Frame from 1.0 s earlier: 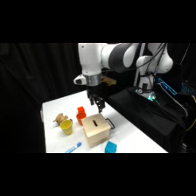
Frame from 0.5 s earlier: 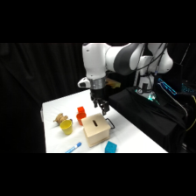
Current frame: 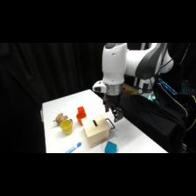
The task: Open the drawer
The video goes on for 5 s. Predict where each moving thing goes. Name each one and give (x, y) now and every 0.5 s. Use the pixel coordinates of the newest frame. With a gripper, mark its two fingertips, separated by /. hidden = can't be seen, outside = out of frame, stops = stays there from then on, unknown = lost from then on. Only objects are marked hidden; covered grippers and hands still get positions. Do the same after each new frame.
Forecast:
wooden drawer with red front and black handle: (98, 129) (98, 129) (98, 129) (98, 129) (98, 129) (98, 129) (100, 128) (103, 127) (107, 126) (109, 125) (109, 125)
gripper: (107, 111)/(116, 121) (110, 114)/(118, 124) (110, 117)/(117, 128) (109, 121)/(116, 131) (110, 123)/(116, 133) (111, 124)/(117, 134) (112, 127)/(118, 137) (115, 128)/(123, 137) (120, 126)/(127, 135) (122, 125)/(129, 134) (121, 122)/(128, 131)

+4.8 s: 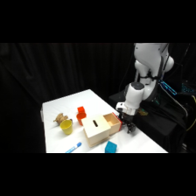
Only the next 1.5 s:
gripper: (121, 124)/(129, 133) (120, 119)/(127, 128) (123, 116)/(131, 125) (121, 106)/(129, 114)

